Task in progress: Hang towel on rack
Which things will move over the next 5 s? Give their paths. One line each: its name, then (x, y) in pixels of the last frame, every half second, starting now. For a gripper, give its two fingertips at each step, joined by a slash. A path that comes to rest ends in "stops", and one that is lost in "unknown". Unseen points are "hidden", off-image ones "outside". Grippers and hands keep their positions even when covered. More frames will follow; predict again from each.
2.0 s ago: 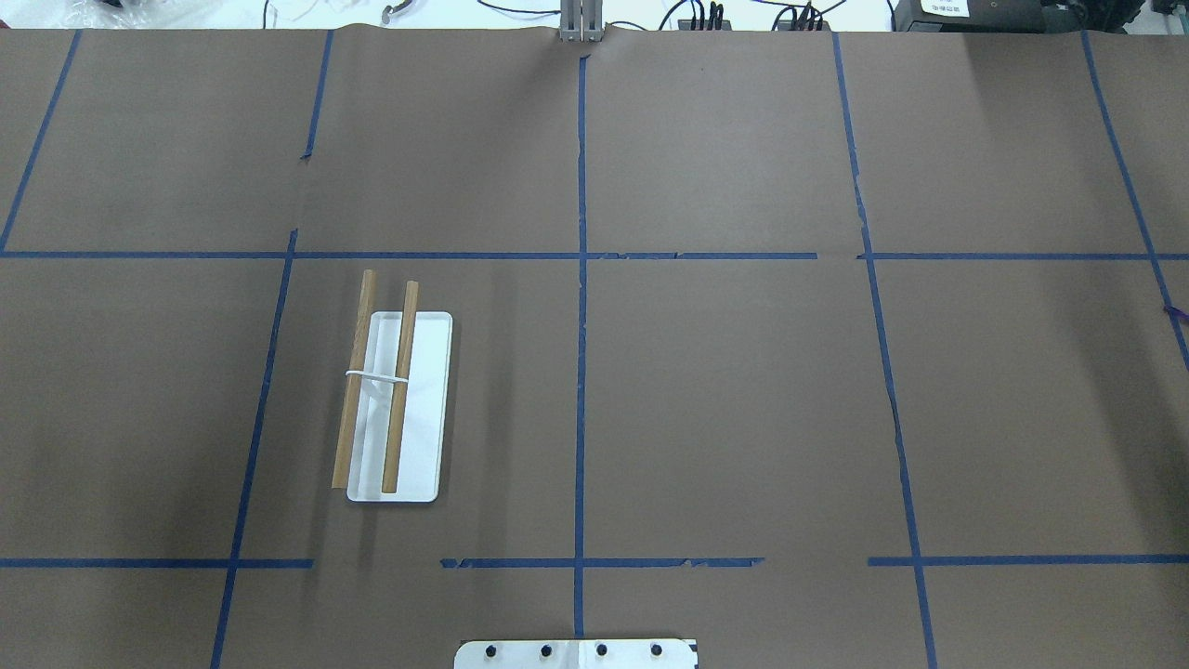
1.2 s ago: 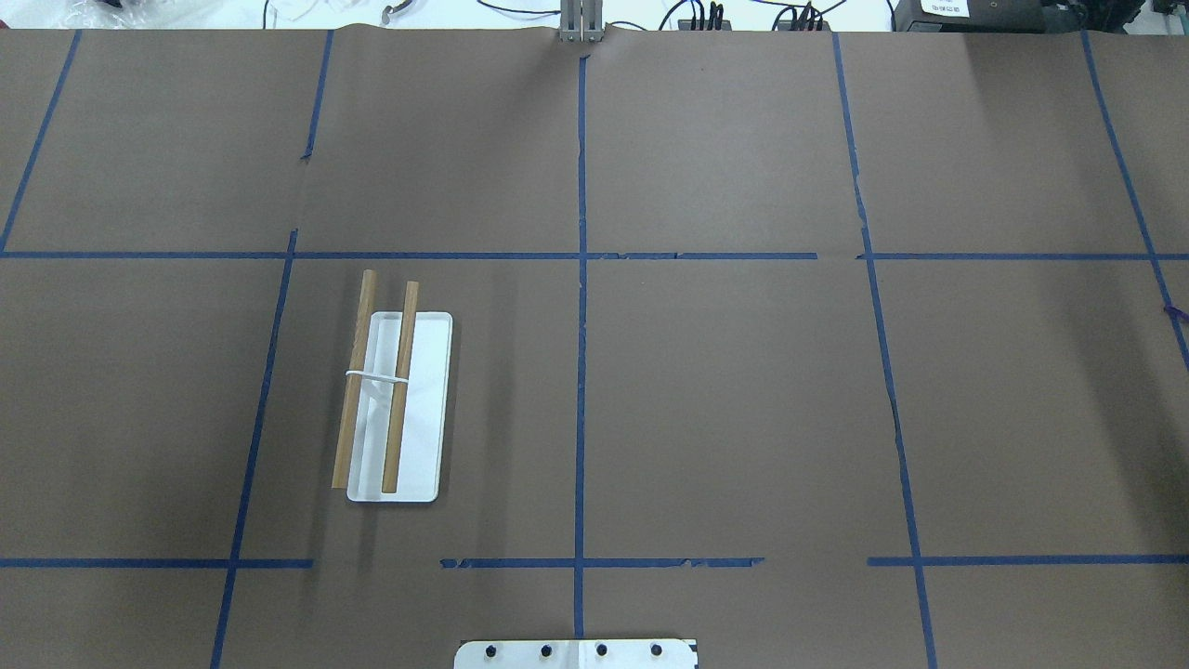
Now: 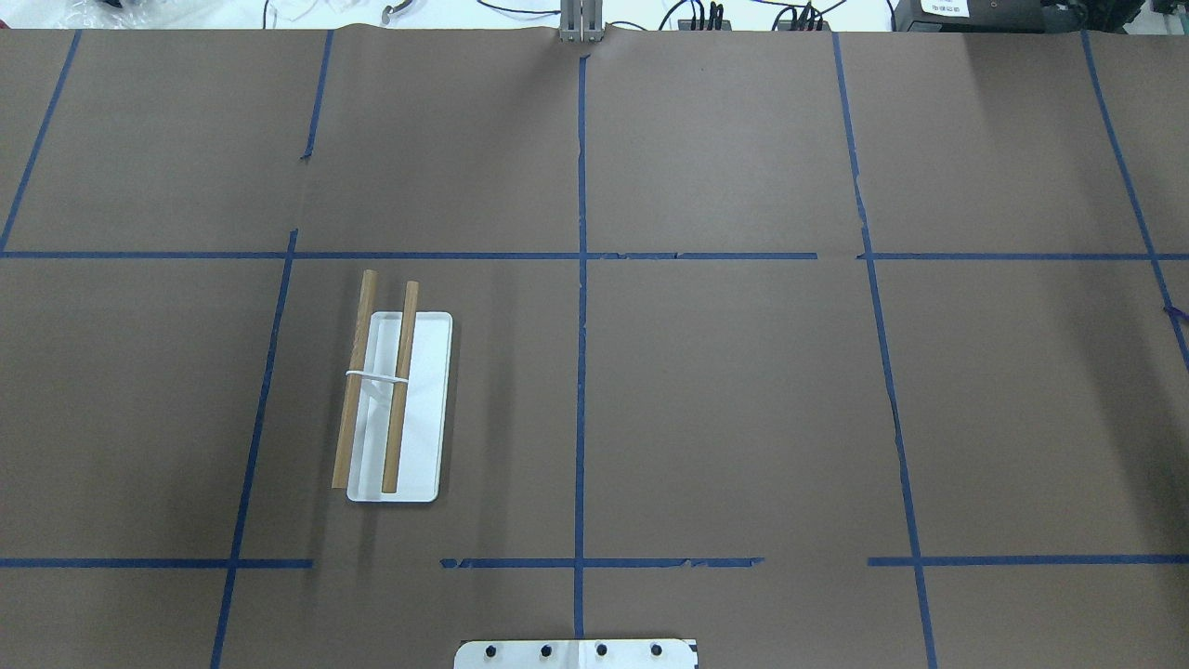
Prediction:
purple towel: (1178, 314) (1178, 314) (1178, 314) (1178, 314) (1178, 314) (1177, 312) (1174, 314) (1169, 315) (1080, 255) (884, 256) (766, 308)
robot's left gripper: outside outside outside outside outside outside outside outside outside/(0, 184) (149, 143)/(205, 115) (344, 167)/(408, 128)
robot's right gripper: outside outside outside outside outside outside outside outside (1165, 180)/(1168, 180) (936, 198)/(939, 198) (800, 239)/(803, 240)

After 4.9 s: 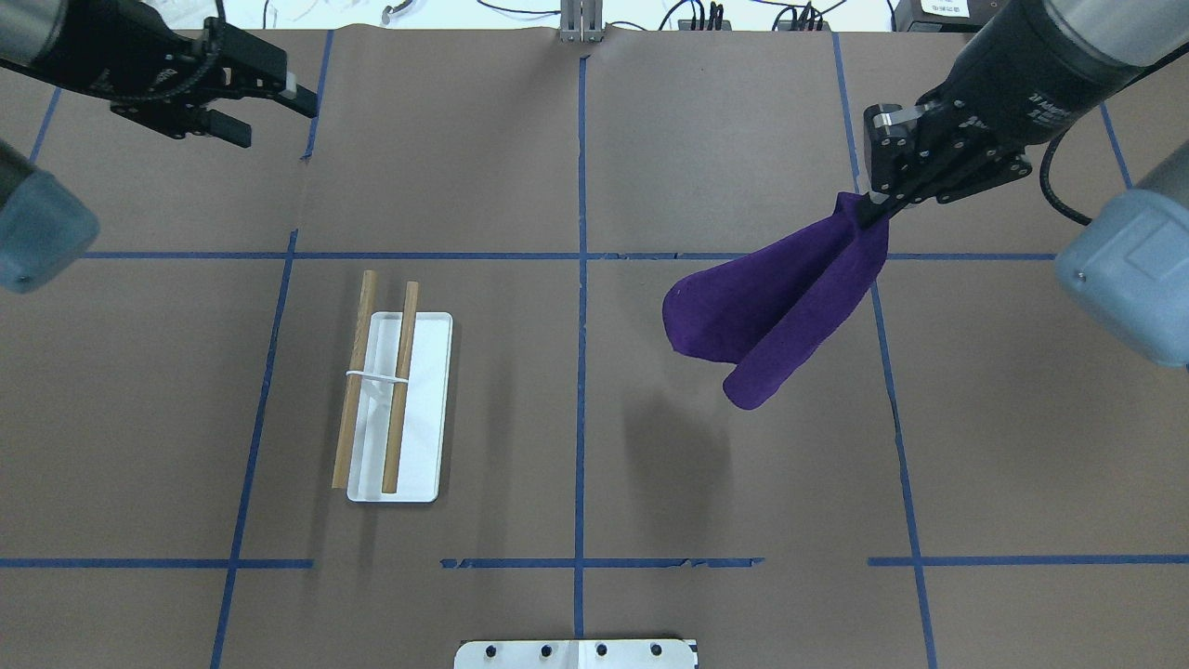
purple towel: (782, 305) (706, 319) (665, 328) (621, 329) (606, 324) (602, 325) (609, 323) (610, 322) (615, 310) (598, 319) (504, 357)
robot's left gripper: (309, 153)/(372, 121) (440, 222)/(503, 158) (506, 244)/(568, 167) (550, 253)/(610, 170) (584, 260)/(631, 193) (599, 259)/(636, 207) (614, 245)/(628, 225) (619, 236)/(620, 234) (619, 236)/(620, 234) (590, 248)/(592, 247) (485, 296)/(486, 295)
robot's right gripper: (822, 233)/(825, 233) (741, 252)/(743, 253) (675, 265)/(677, 265) (640, 262)/(643, 262) (624, 255)/(627, 255) (621, 257)/(623, 257) (621, 258)/(623, 258) (622, 259)/(625, 259) (605, 253)/(654, 251) (696, 236)/(788, 235) (891, 218)/(979, 229)

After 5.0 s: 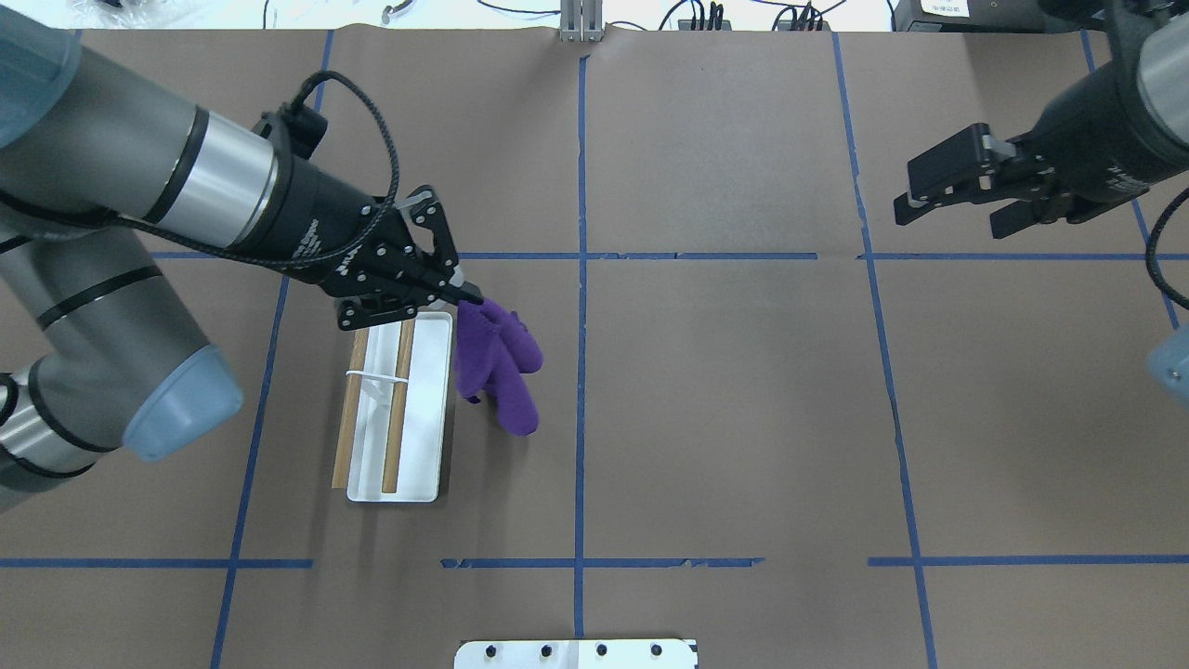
purple towel: (496, 361) (415, 340) (365, 325) (358, 327) (355, 327) (350, 325) (354, 325) (387, 327) (403, 327) stops
robot's left gripper: (477, 298)/(478, 297) (348, 272)/(349, 271) (264, 278)/(265, 277) (249, 288)/(250, 287) (246, 290)/(247, 289) (232, 297)/(233, 296) (221, 301)/(229, 296) (159, 309)/(216, 275) (33, 265)/(97, 255) outside outside
robot's right gripper: (899, 216)/(987, 228) (965, 206)/(1054, 216) (990, 197)/(1079, 206) (1003, 190)/(1092, 199) (1009, 189)/(1098, 197) (1012, 184)/(1101, 192) (1016, 177)/(1106, 186) (1057, 172)/(1146, 176) (1178, 167)/outside outside outside

